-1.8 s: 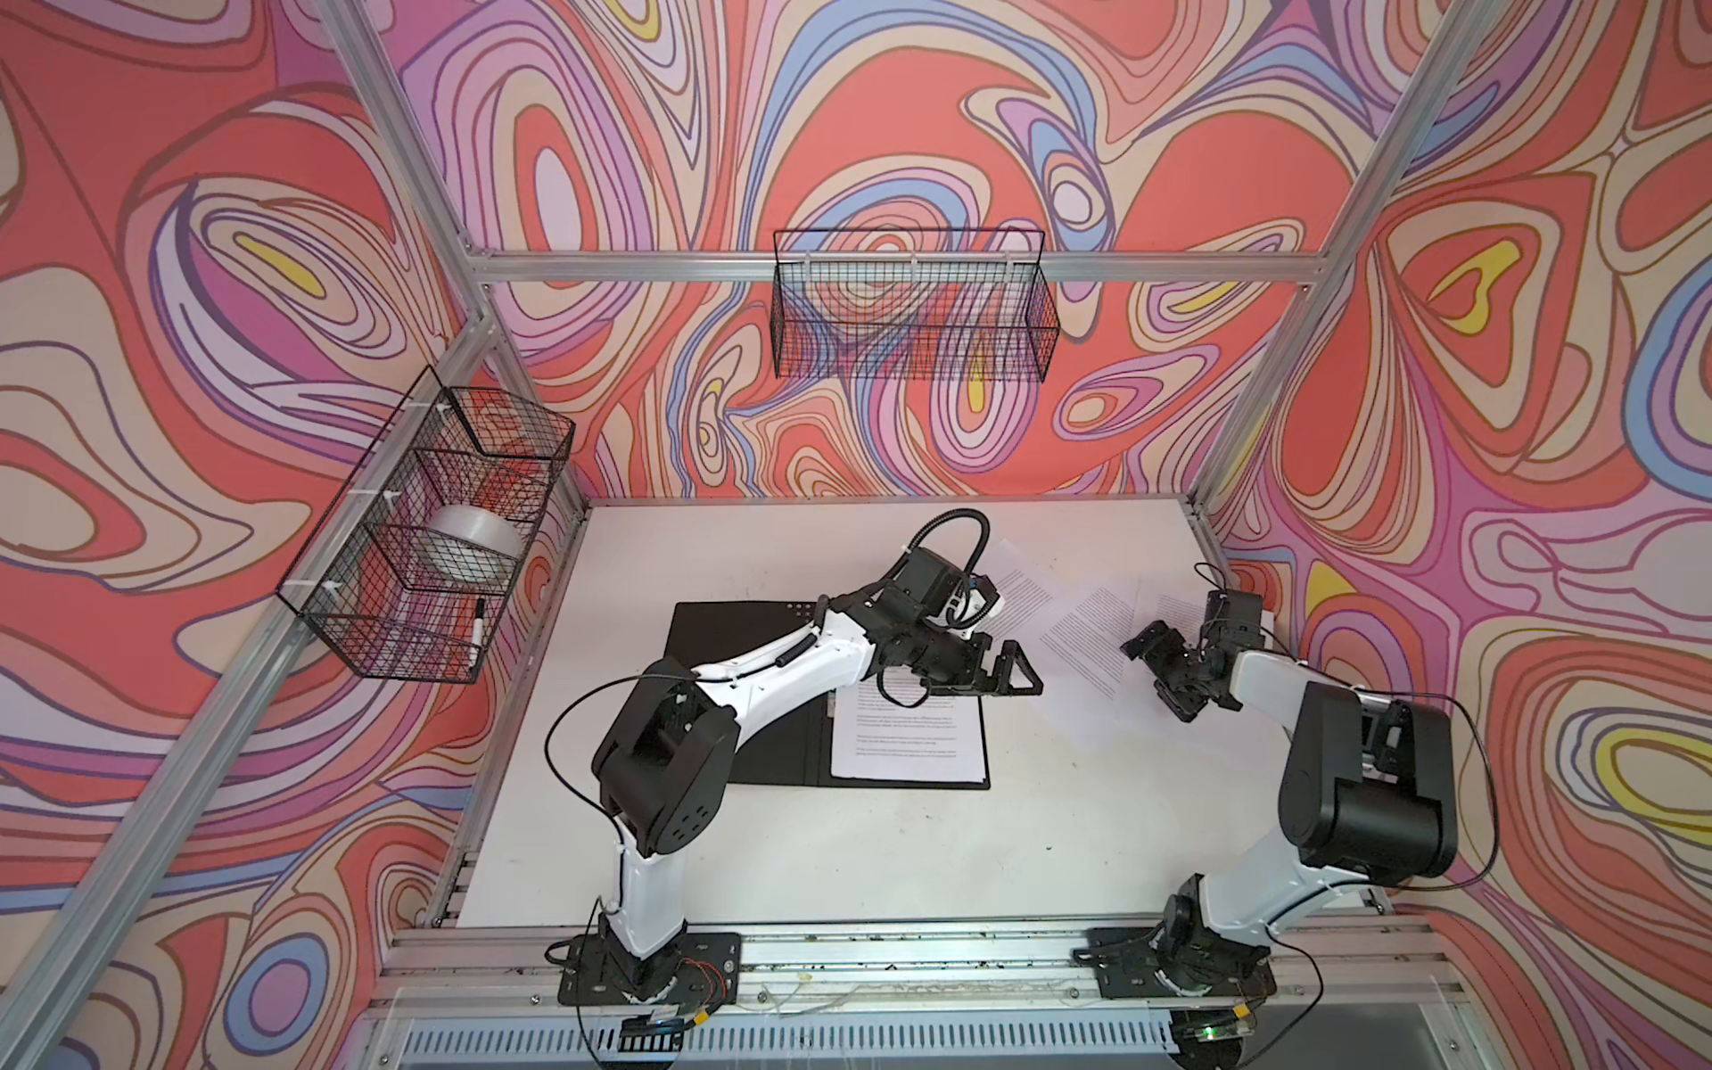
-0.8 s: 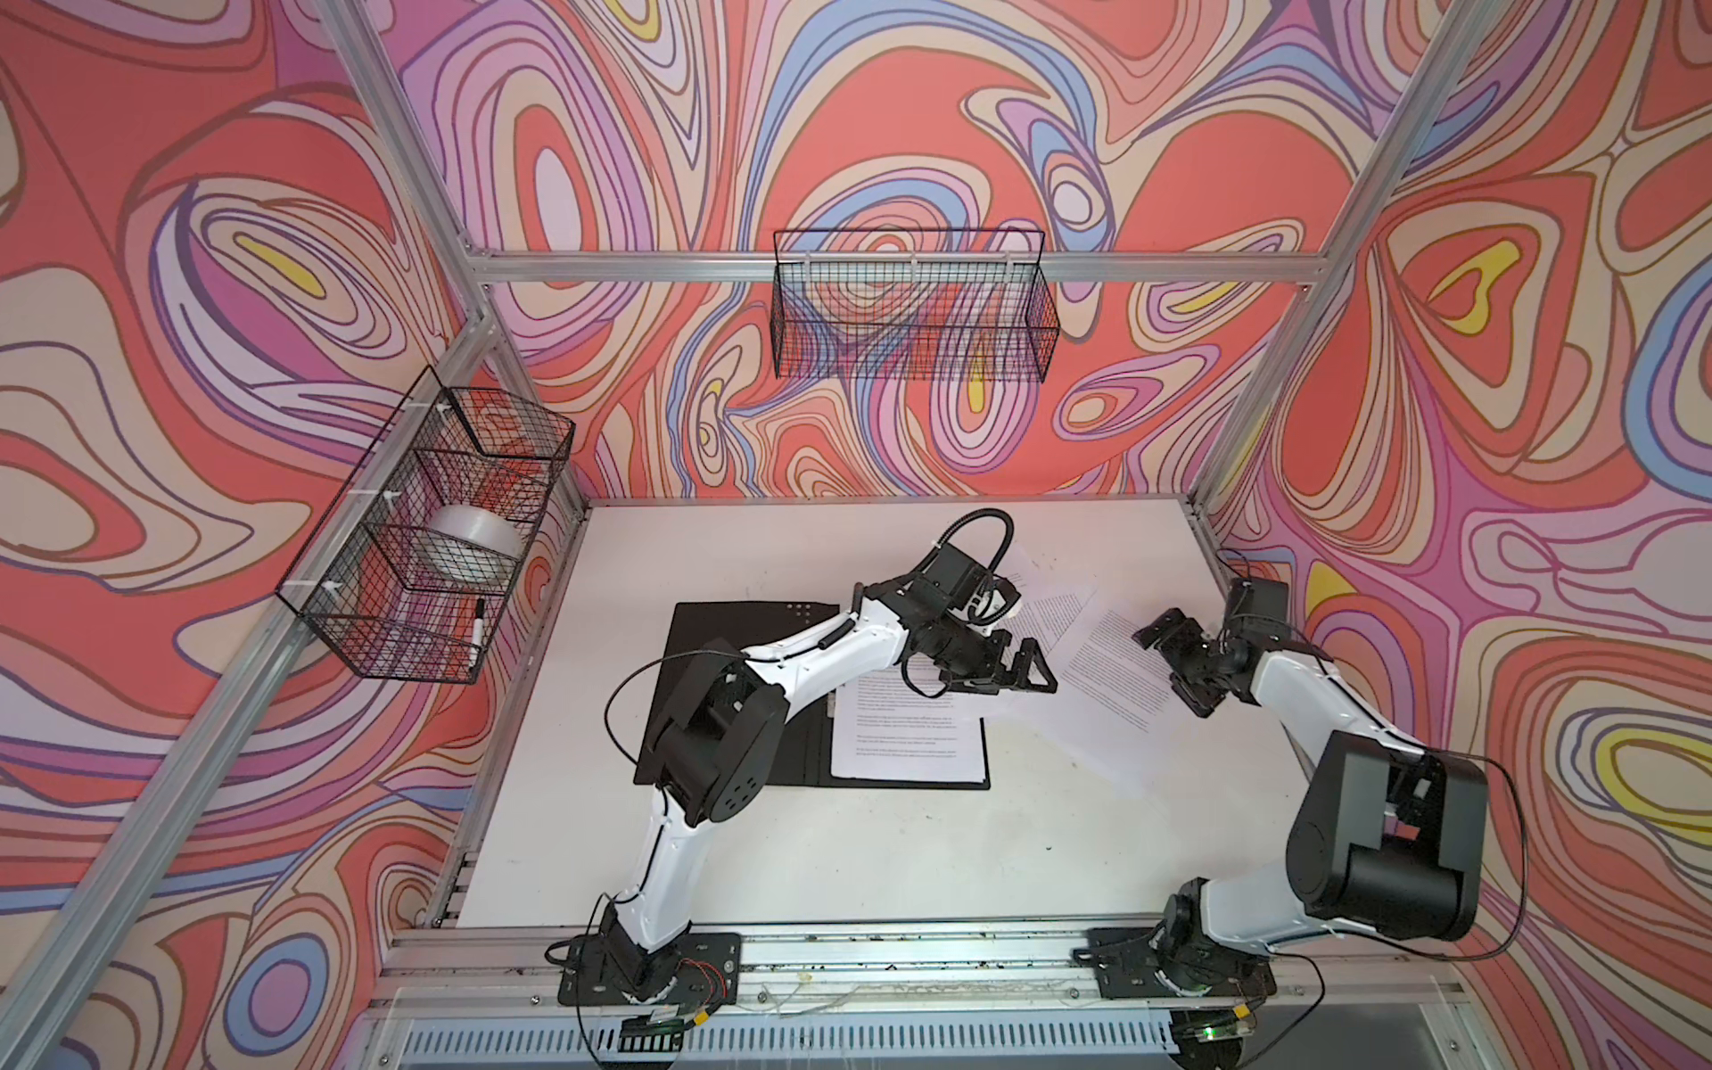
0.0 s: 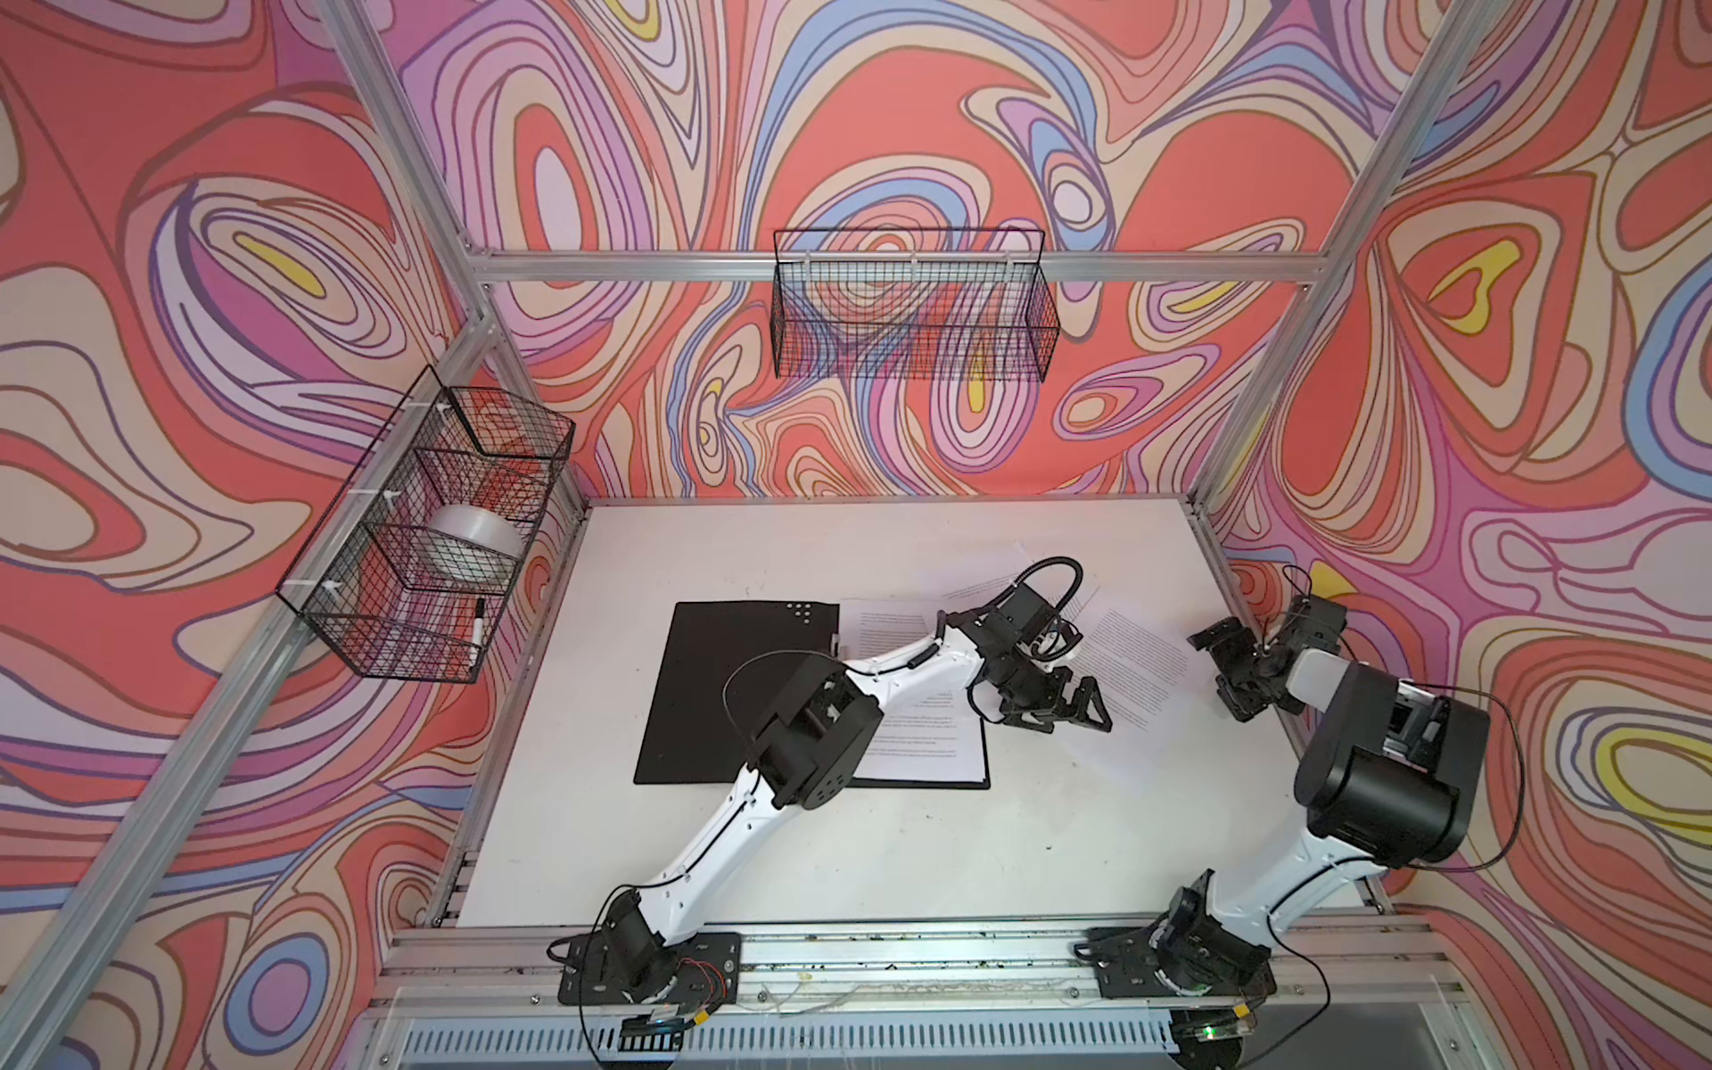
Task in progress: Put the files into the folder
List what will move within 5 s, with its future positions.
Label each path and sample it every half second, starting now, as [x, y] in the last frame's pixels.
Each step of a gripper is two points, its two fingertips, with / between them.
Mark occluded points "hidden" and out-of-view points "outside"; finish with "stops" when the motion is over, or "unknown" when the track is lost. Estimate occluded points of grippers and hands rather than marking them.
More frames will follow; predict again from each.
printed paper sheet: [1123, 682] [1114, 680] [1105, 678] [1096, 672] [1088, 665] [1097, 651] [1094, 615] [1023, 616] [973, 648] [931, 675] [920, 682]
robot's left gripper: [1057, 731]/[1110, 730] [1057, 732]/[1110, 730] [1058, 731]/[1111, 730] [1055, 728]/[1108, 727] [1050, 725]/[1101, 722] [1052, 692]/[1104, 683] [941, 588]/[992, 582] [837, 624]/[889, 616] [825, 633]/[877, 623] [818, 678]/[870, 667] [799, 697]/[851, 696]
robot's right gripper: [1191, 639]/[1219, 690] [1165, 626]/[1183, 671] [1137, 651]/[1151, 698] [1114, 661]/[1125, 688] [1127, 669]/[1132, 678] [1140, 664]/[1140, 665] [1104, 568]/[1105, 569] [980, 550]/[981, 551] [978, 595]/[978, 596] [987, 678]/[988, 679] [976, 691]/[976, 691]

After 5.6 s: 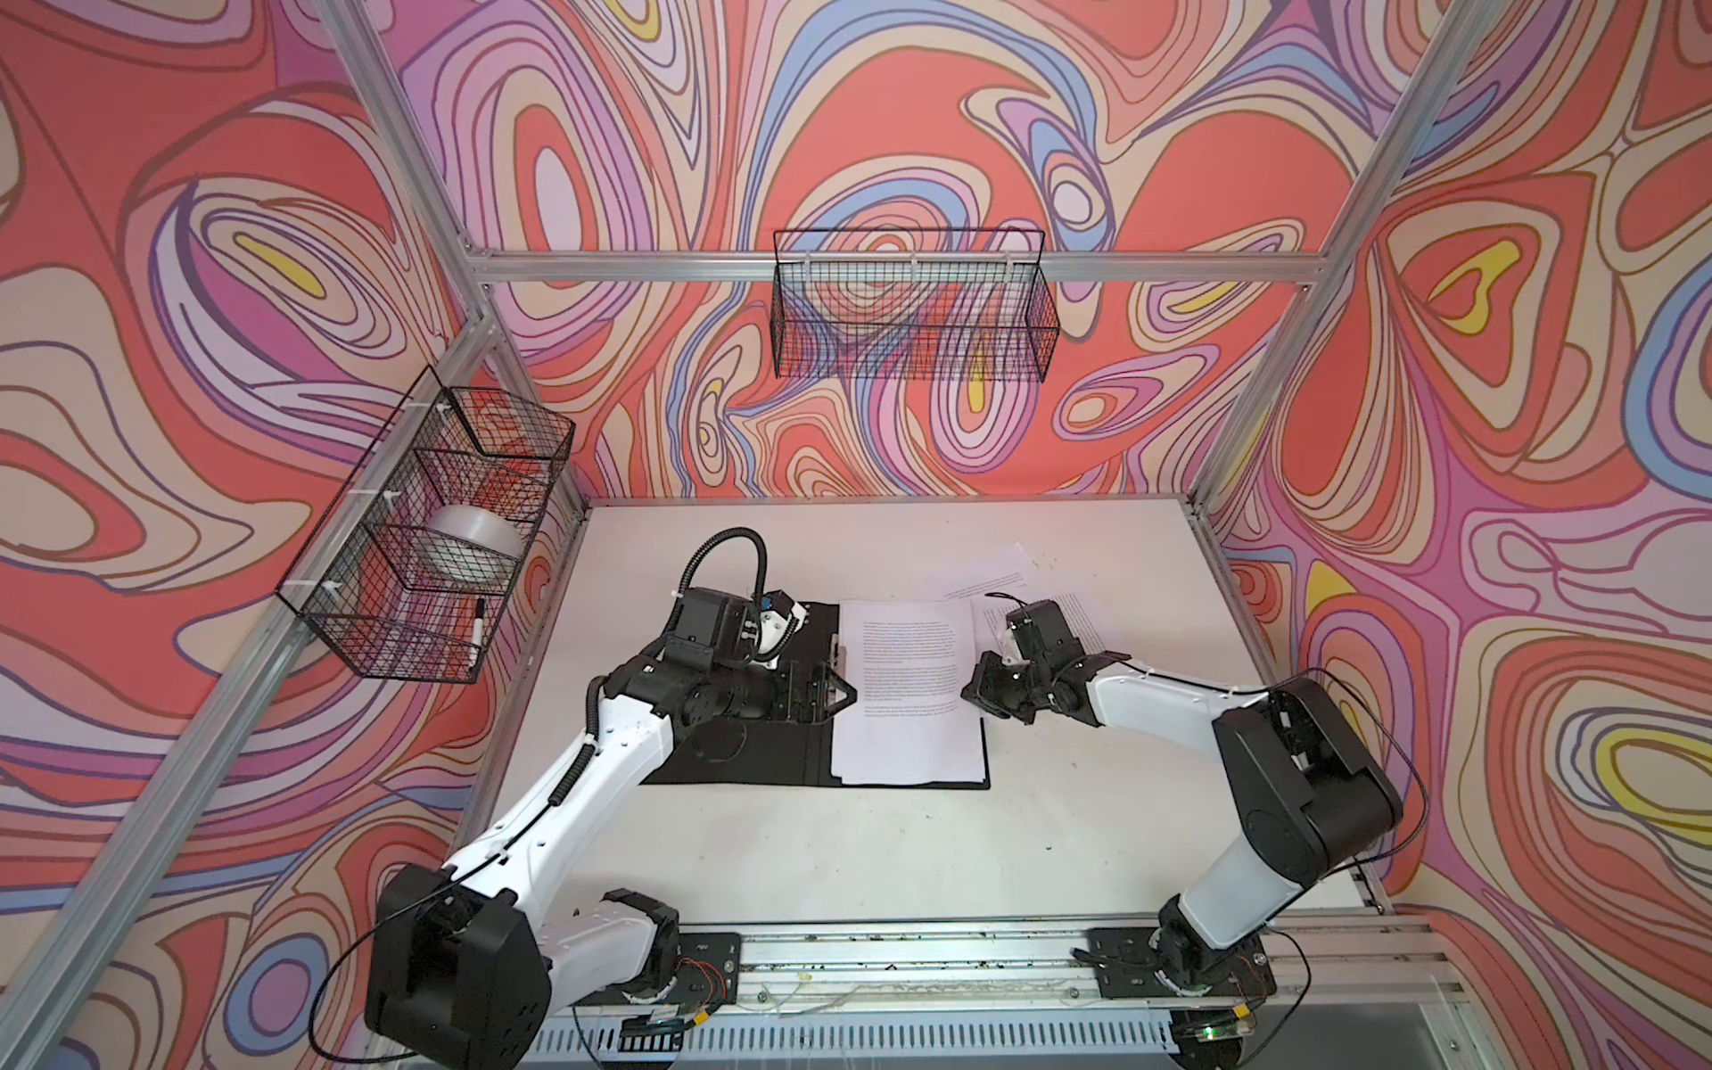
robot's left gripper: [800, 696]/[853, 695] [802, 697]/[853, 696] [802, 698]/[854, 697] [803, 698]/[855, 697] [804, 699]/[855, 698] [804, 699]/[855, 698] [804, 699]/[855, 698] [826, 704]/[877, 706] [902, 744]/[956, 742] stops
robot's right gripper: [963, 692]/[963, 693] [959, 686]/[960, 687] [953, 690]/[954, 690] [952, 692]/[953, 692] [948, 686]/[953, 689] [942, 682]/[964, 695] [944, 676]/[982, 694] [976, 652]/[1025, 673] [1018, 641]/[1064, 665] [1016, 655]/[1060, 677] [1062, 637]/[1104, 665]

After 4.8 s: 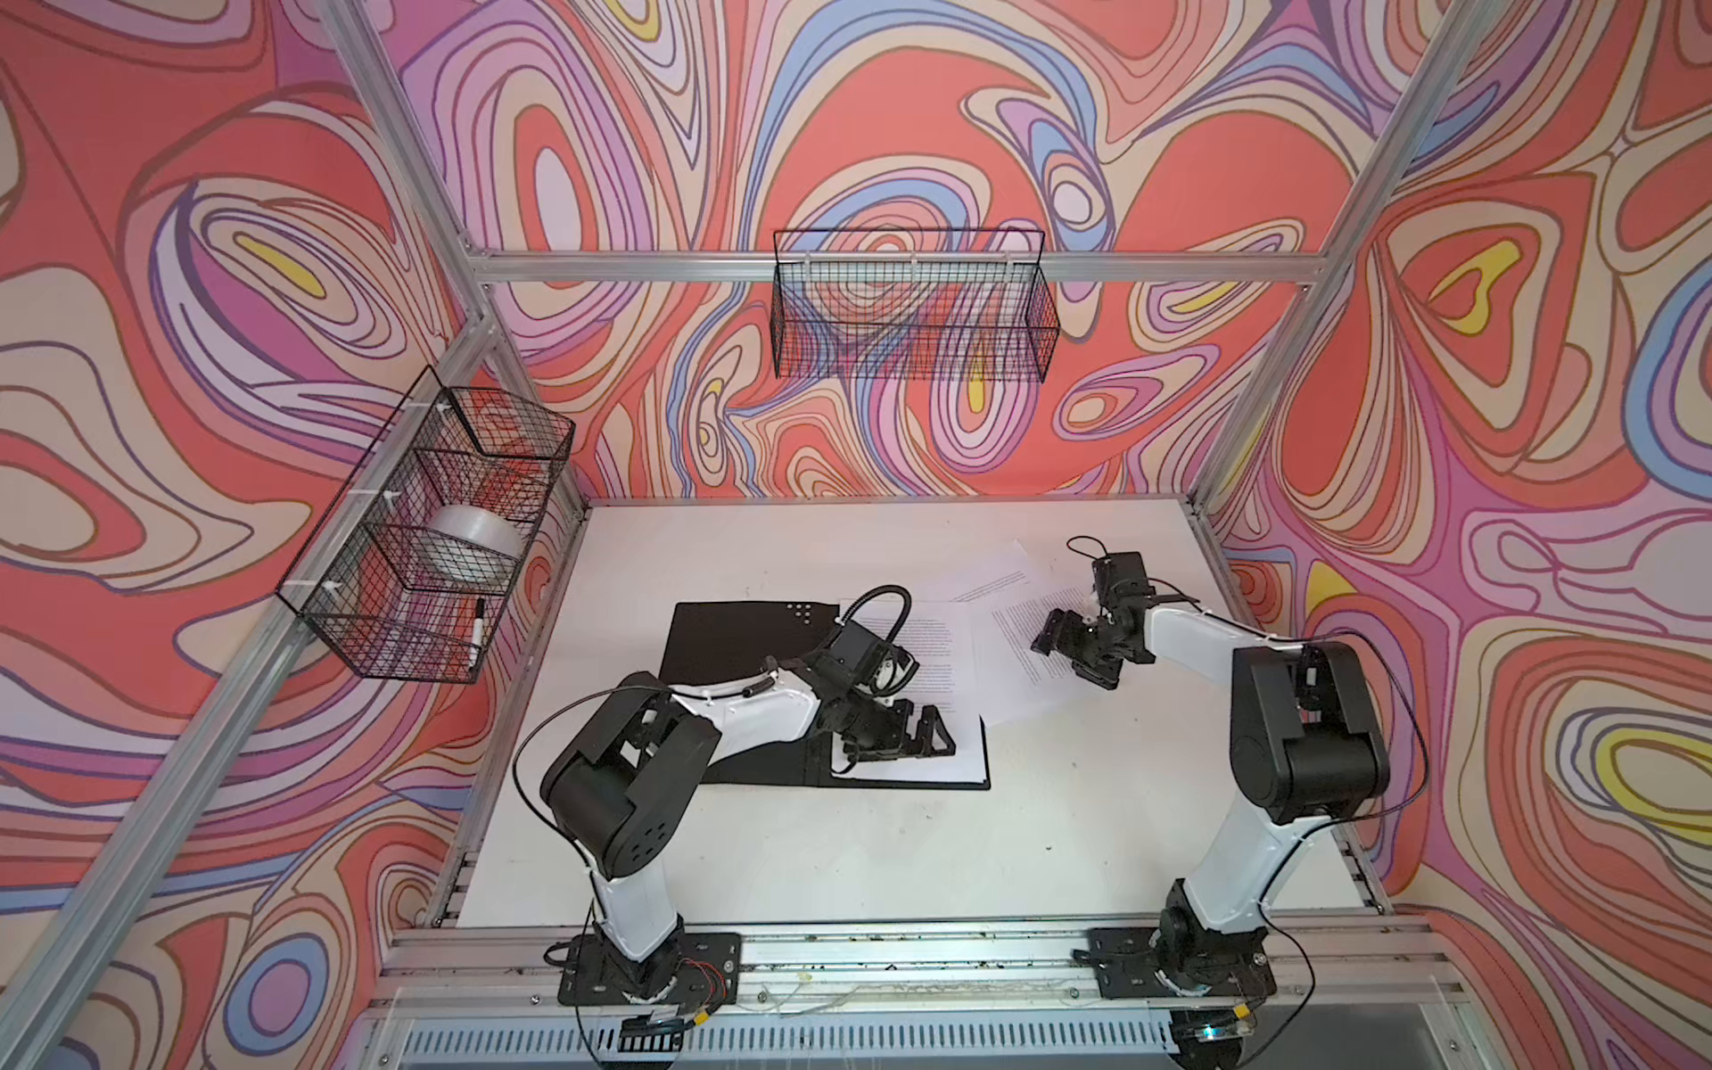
printed paper sheet: [1043, 650] [1068, 657] [1082, 662] [1081, 667] [1090, 670] [1105, 671] [1105, 668] [1107, 662] stops
printed paper sheet: [1000, 613] [1027, 621] [1043, 626] [1045, 628] [1052, 633] [1066, 643] stops
robot's left gripper: [900, 756]/[952, 752] [901, 755]/[953, 752] [902, 757]/[954, 753] [934, 702]/[984, 700] [1001, 683]/[1055, 684] [1031, 676]/[1083, 673] [1029, 684]/[1081, 681] stops
robot's right gripper: [1035, 647]/[1079, 672] [1103, 638]/[1146, 667] [1061, 637]/[1089, 651] [1059, 699]/[1065, 703] [1100, 675]/[1113, 688] [1183, 631]/[1217, 675] [1180, 605]/[1209, 645] [1158, 604]/[1180, 644] [1141, 623]/[1161, 663] [1135, 593]/[1165, 626] [1119, 594]/[1144, 623]

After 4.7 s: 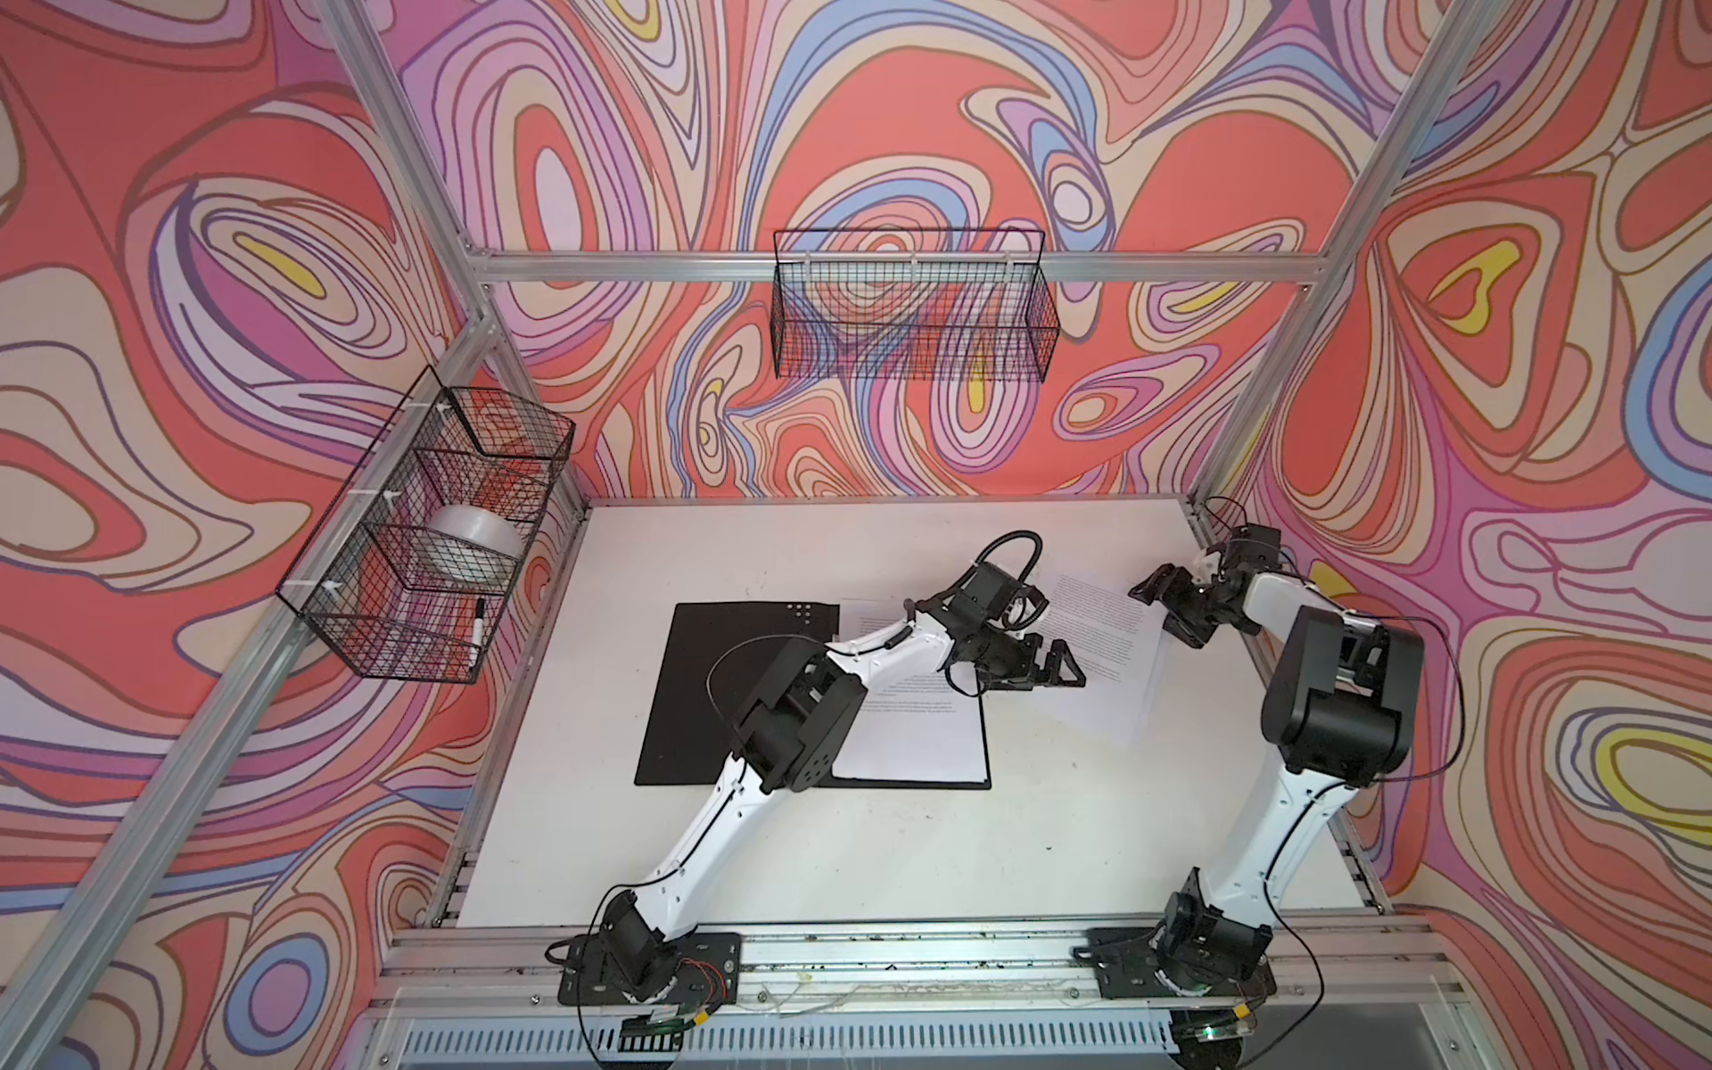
printed paper sheet: [1097, 661] [1091, 658] [1091, 654] [1091, 650] [1093, 647] [1103, 634] [1114, 618] [1110, 600] [1034, 563] [942, 579] [931, 624]
robot's left gripper: [1035, 689]/[1084, 686] [1035, 689]/[1083, 685] [1035, 689]/[1084, 685] [1036, 689]/[1084, 685] [1037, 690]/[1083, 685] [1040, 615]/[1081, 602] [977, 603]/[1024, 608] [841, 640]/[902, 672] [808, 657]/[873, 684] stops
robot's right gripper: [1130, 593]/[1160, 623] [1115, 602]/[1139, 631] [1115, 630]/[1127, 647] [1118, 644]/[1120, 646] [1119, 648]/[1119, 648] [1130, 626]/[1131, 627] [1149, 598]/[1149, 598] [1139, 577]/[1139, 577] [1012, 543]/[1013, 543] [973, 572]/[974, 573] [974, 653]/[975, 654]

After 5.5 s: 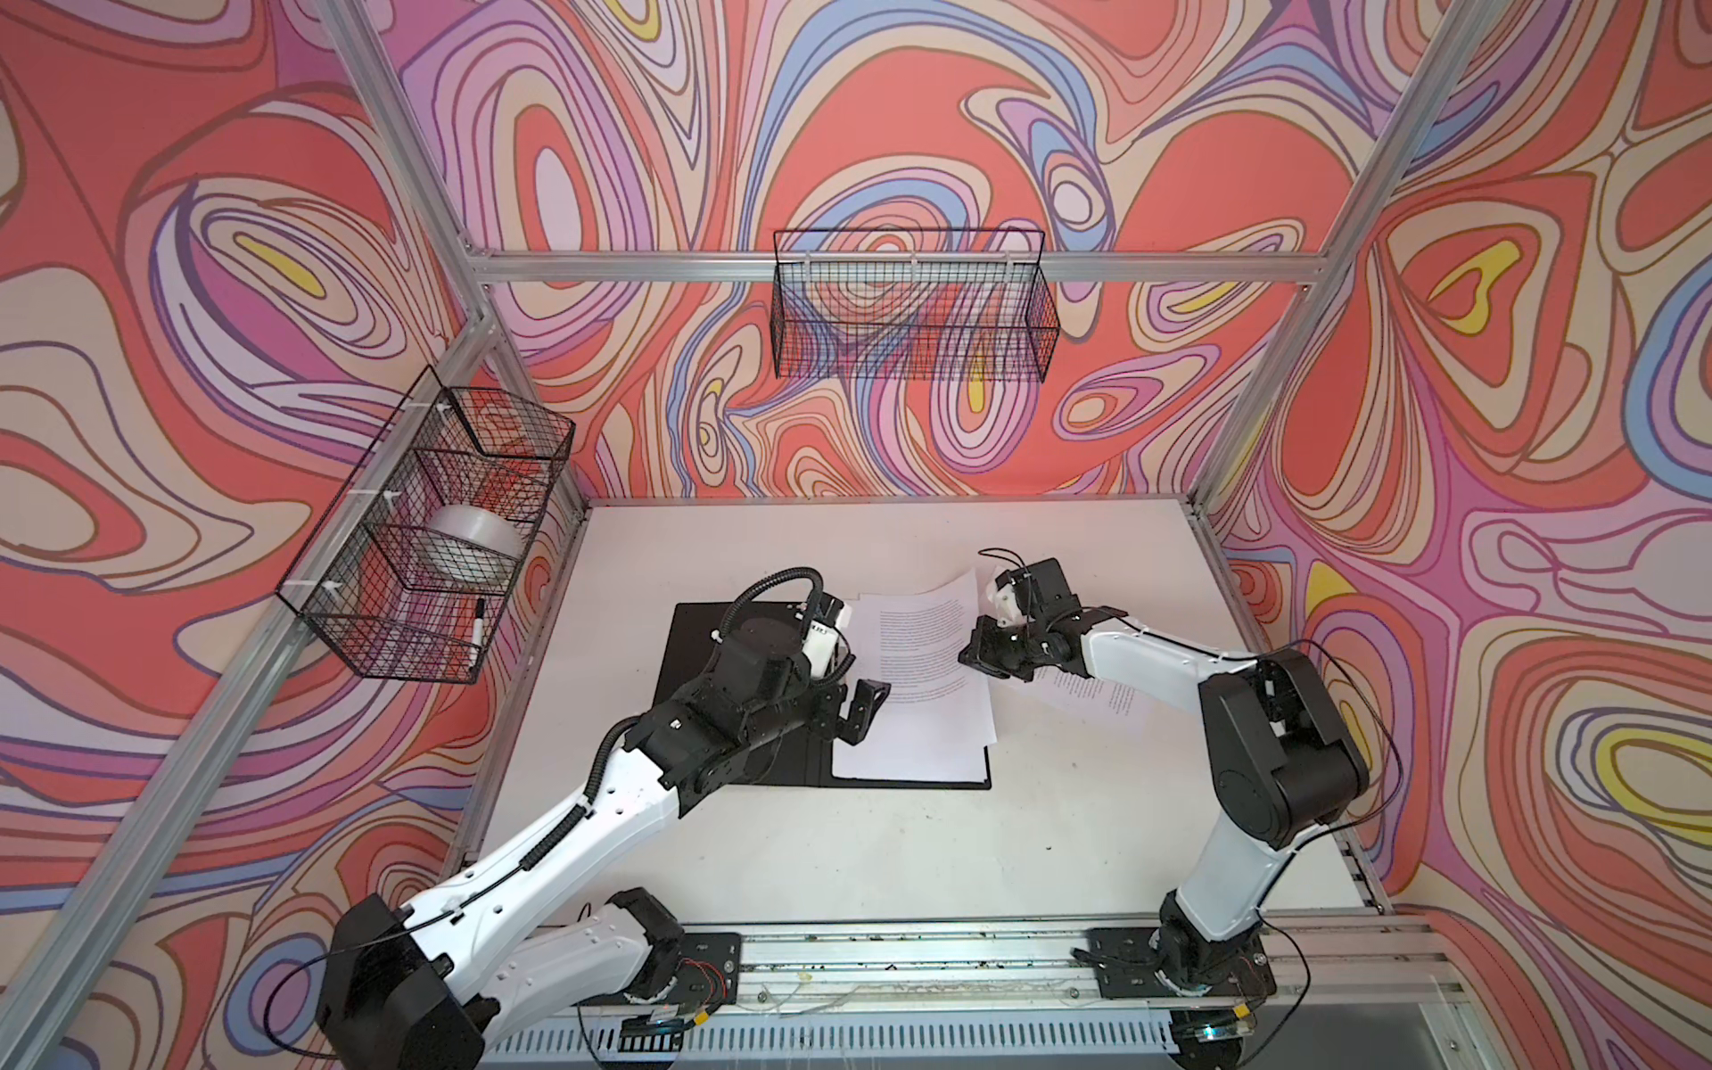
robot's right gripper: [960, 657]/[961, 657] [953, 669]/[954, 669] [950, 675]/[951, 675] [952, 673]/[953, 673] [948, 677]/[948, 677] [945, 679]/[945, 679] [940, 679]/[941, 679] [939, 679]/[939, 679] [931, 679]/[958, 684] [961, 666]/[1012, 675] [1111, 594]/[1161, 625]

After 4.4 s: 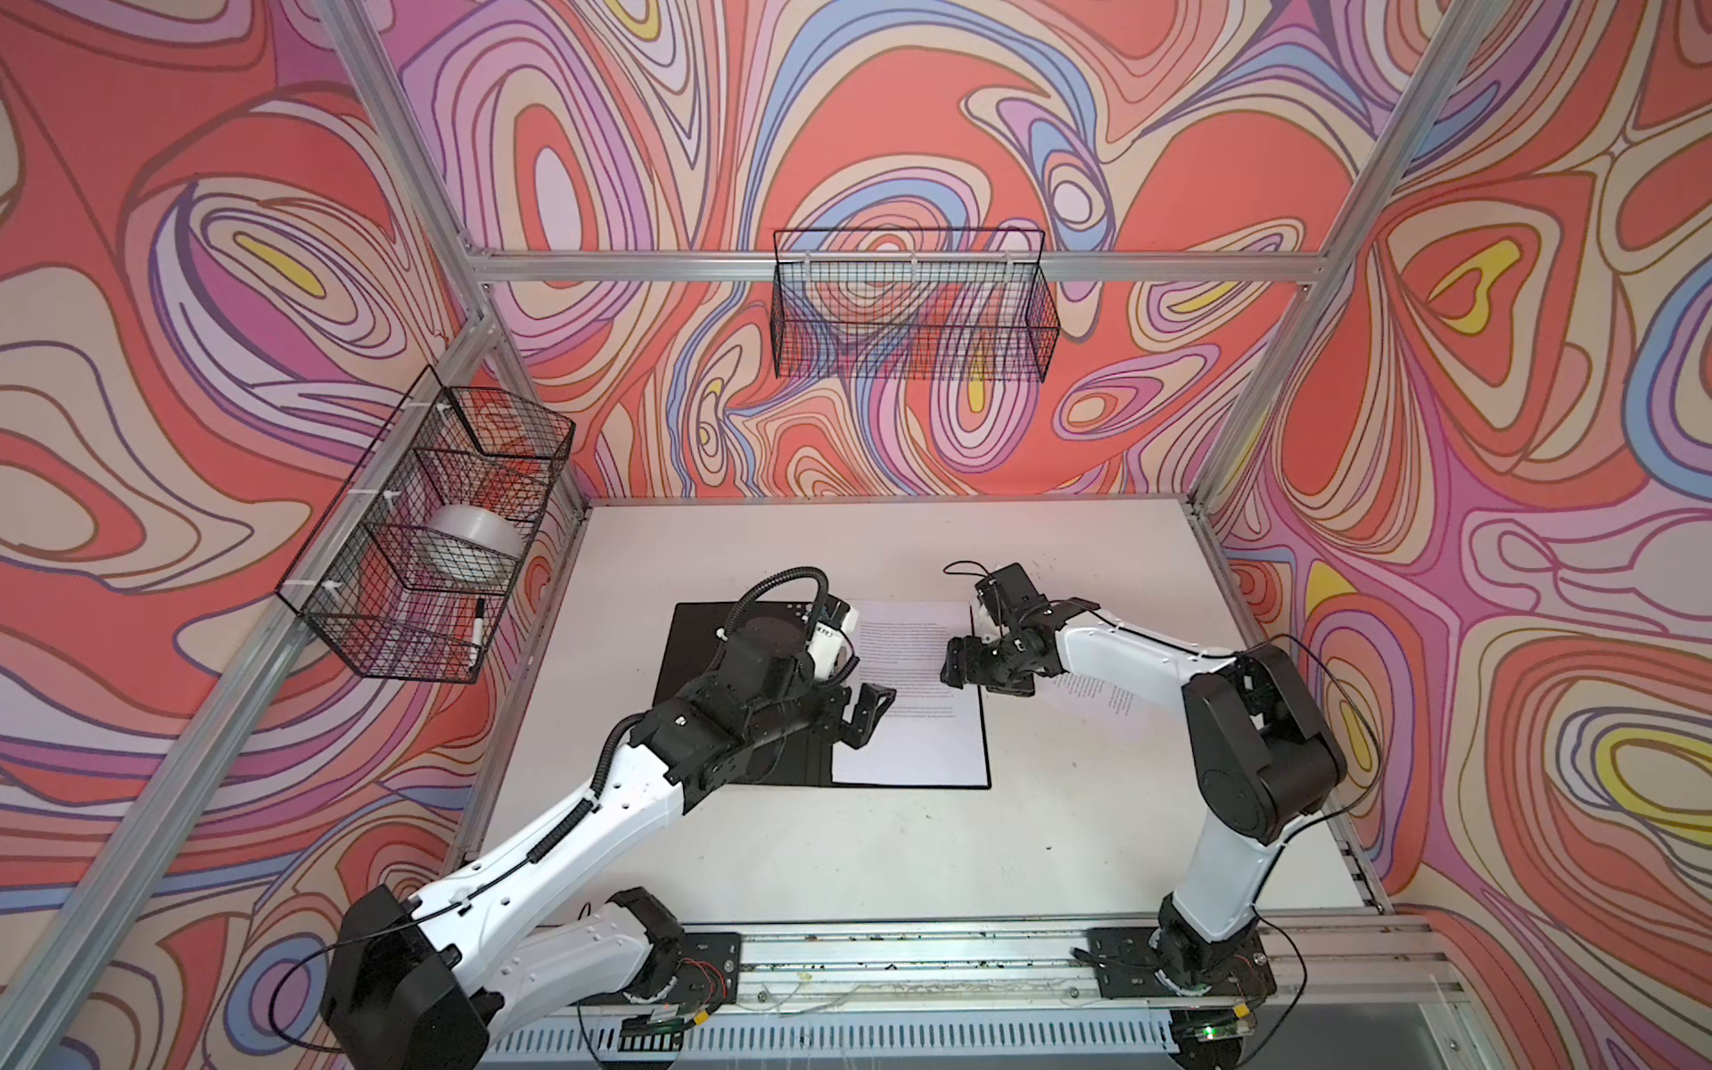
printed paper sheet: [1073, 647] [1073, 647] [1073, 654] [1065, 684] [1061, 705] [1064, 713] [1060, 716] [1055, 717] [1058, 708] [1032, 677] [998, 640]
robot's left gripper: [832, 660]/[892, 693] [833, 662]/[893, 695] [861, 682]/[915, 718] [874, 691]/[926, 721] [940, 710]/[993, 738] [994, 712]/[1048, 728] [988, 713]/[1042, 729] [946, 660]/[995, 665] [833, 644]/[891, 659] [800, 676]/[860, 701] [795, 666]/[856, 690]
robot's right gripper: [944, 676]/[992, 683] [1100, 596]/[1152, 626] [1113, 594]/[1160, 624] [1105, 658]/[1150, 696] [1080, 686]/[1114, 732] [1069, 624]/[1098, 661] [1051, 649]/[1076, 675] [1072, 666]/[1073, 667] [1082, 658]/[1083, 658] [1102, 612]/[1103, 613] [1058, 581]/[1058, 582]

